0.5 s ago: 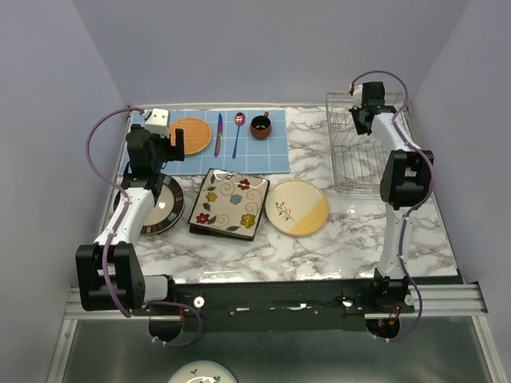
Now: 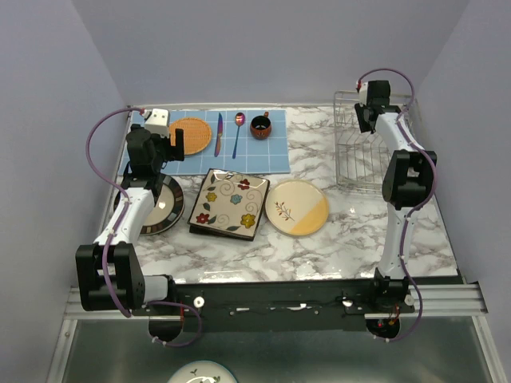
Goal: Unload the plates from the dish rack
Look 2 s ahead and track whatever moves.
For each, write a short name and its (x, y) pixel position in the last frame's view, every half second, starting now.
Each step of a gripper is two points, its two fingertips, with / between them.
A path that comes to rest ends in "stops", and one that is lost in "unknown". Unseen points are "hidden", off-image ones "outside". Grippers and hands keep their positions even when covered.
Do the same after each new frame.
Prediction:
robot's left gripper: (152, 138)/(180, 141) (152, 137)/(180, 140) (142, 127)/(172, 129) (143, 119)/(174, 120) (143, 120)/(174, 121)
robot's right gripper: (366, 129)/(376, 126) (365, 110)/(383, 107) (369, 107)/(400, 104) (360, 124)/(390, 119) (356, 123)/(386, 116)

